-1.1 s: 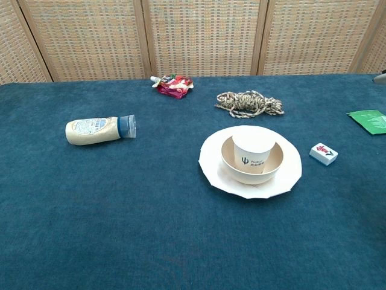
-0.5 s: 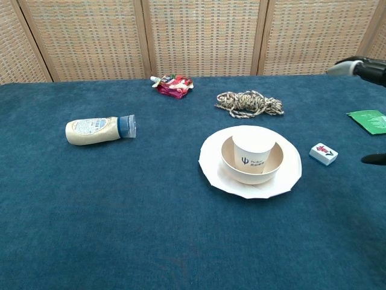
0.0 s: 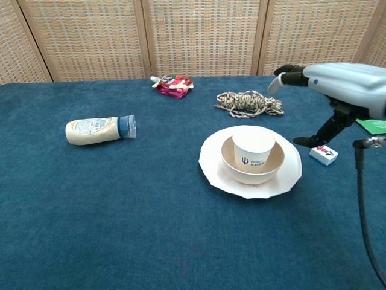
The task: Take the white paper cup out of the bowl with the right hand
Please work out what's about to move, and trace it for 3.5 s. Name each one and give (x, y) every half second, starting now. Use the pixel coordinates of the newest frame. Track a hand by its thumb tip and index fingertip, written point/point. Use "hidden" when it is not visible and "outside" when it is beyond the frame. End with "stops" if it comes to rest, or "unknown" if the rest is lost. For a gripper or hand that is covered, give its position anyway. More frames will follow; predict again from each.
white paper cup: (253, 153) (253, 153) (251, 155) (251, 121) (315, 94) (361, 123) (368, 140) (368, 140)
right robot hand: (294, 141)/(269, 92) (270, 157)/(247, 114) (262, 160)/(246, 128) (260, 127)/(246, 97) (324, 100)/(313, 69) (372, 130)/(361, 97) (385, 143)/(368, 107) outside

